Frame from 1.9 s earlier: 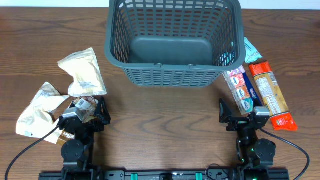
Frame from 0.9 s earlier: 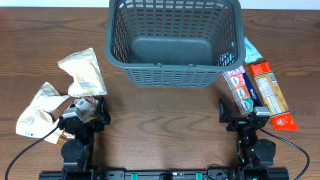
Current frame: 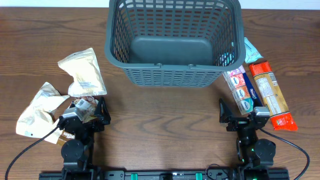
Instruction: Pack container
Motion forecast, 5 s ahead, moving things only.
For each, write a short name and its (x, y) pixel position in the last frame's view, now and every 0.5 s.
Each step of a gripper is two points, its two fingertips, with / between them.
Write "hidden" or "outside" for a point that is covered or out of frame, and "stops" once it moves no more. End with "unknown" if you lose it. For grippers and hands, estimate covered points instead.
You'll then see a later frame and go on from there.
robot's left gripper: (75, 105)/(99, 99) (83, 106)/(107, 103) (73, 96)/(101, 95) (65, 90)/(97, 86) (63, 98)/(97, 98) (65, 101)/(100, 103) (65, 100)/(99, 102) (65, 100)/(99, 102) (65, 101)/(100, 102) (66, 99)/(100, 100) (67, 98)/(101, 99)
robot's right gripper: (225, 100)/(250, 100) (221, 103)/(245, 102) (225, 101)/(252, 94) (236, 92)/(267, 88) (245, 95)/(279, 97) (250, 93)/(282, 99) (293, 65)/outside (302, 51)/outside (276, 67)/(300, 65) (254, 71)/(273, 65) (250, 68)/(274, 62)

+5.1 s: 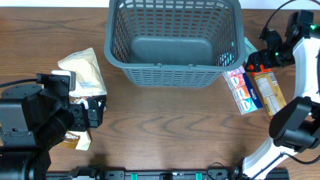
Kleenex tissue multipack: (242, 89) (242, 89) (242, 89) (242, 89) (242, 89) (242, 89) (242, 89) (240, 86) (240, 79) (256, 45) (258, 10)
robot's right gripper: (249, 68)/(273, 63) (230, 84)/(250, 78) (227, 86)/(246, 81) (233, 86)/(253, 83) (238, 87)/(259, 84) (233, 91)/(251, 86) (235, 92)/(247, 88) (241, 89)/(241, 89) (240, 84)/(241, 84) (256, 49)/(256, 49) outside

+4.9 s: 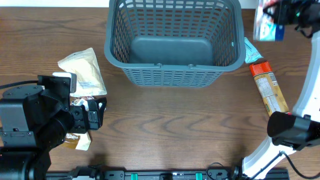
grey plastic basket: (174, 42) (174, 42) (177, 44) (181, 45) (184, 47) stops
Kleenex tissue multipack: (269, 12) (213, 4) (182, 29) (185, 48) (187, 62) stops
robot's right gripper: (272, 5)/(273, 5) outside (195, 37)/(195, 37) (204, 46)/(217, 33) (197, 37)/(219, 18) (215, 7)/(244, 4) (282, 35)/(314, 43) (282, 56)/(310, 56) (264, 78)/(285, 75) (260, 87)/(277, 84) (260, 87)/(276, 84)

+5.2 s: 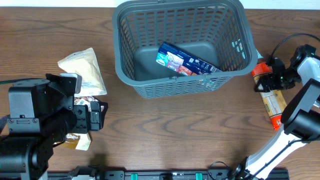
grey plastic basket: (184, 47) (184, 47) (184, 47) (180, 48) (175, 50) (171, 51) stops
Kleenex tissue multipack: (187, 62) (187, 62) (187, 62) (185, 63) (181, 64) (178, 65) (178, 65) (178, 65) (178, 65) (180, 62) (182, 58)
orange spaghetti packet: (273, 96) (271, 95) (270, 64) (265, 42) (257, 28) (243, 19) (219, 22) (194, 25) (175, 38) (170, 63) (167, 71)
robot's right gripper: (259, 89)/(274, 86) (268, 86)/(268, 86) (268, 59)/(268, 59) outside outside outside outside outside (169, 29)/(169, 29) (163, 43)/(176, 18) outside

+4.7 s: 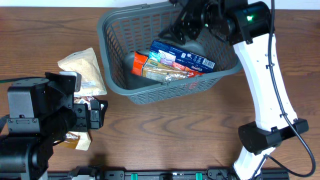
small teal packet: hidden (246, 46) (246, 46) (246, 46) (246, 46) (246, 46) (246, 45) (246, 44) (249, 36) (257, 8) (204, 9)
robot's left gripper: (70, 104)/(102, 105) (70, 104)/(102, 106) (65, 104)/(99, 106) (63, 104)/(97, 106) (63, 104)/(97, 106) (64, 102)/(98, 103) (64, 101)/(97, 102) (63, 101)/(97, 102) (63, 102)/(96, 102) (61, 103)/(95, 104) (44, 115)/(82, 114)
robot's right gripper: (163, 29)/(180, 3) outside (278, 39)/(308, 43) (259, 55)/(282, 52) (248, 54)/(267, 44) (242, 42)/(261, 30) (238, 49)/(253, 40) (241, 47)/(246, 44) (244, 44)/(244, 44) (273, 1)/(273, 1) outside

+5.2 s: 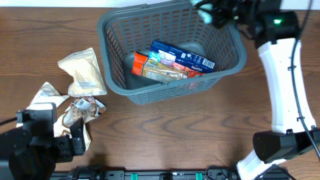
small teal packet: (204, 9) (173, 58) (157, 79) (154, 84) stops
robot's left gripper: (38, 125)/(78, 122) (36, 129)/(76, 126) (32, 132)/(73, 128) (29, 133)/(70, 129) (29, 133)/(69, 127) (29, 129)/(69, 123) (29, 129)/(69, 124) (29, 130)/(69, 124) (29, 128)/(68, 122) (32, 111)/(67, 101) (21, 121)/(43, 98)
robot's right gripper: (199, 5)/(199, 4) (172, 31)/(193, 10) (199, 18)/outside (299, 32)/outside outside outside (287, 69)/(316, 80) (270, 82)/(303, 89) (272, 86)/(307, 94) (274, 84)/(309, 92) (271, 83)/(307, 91)

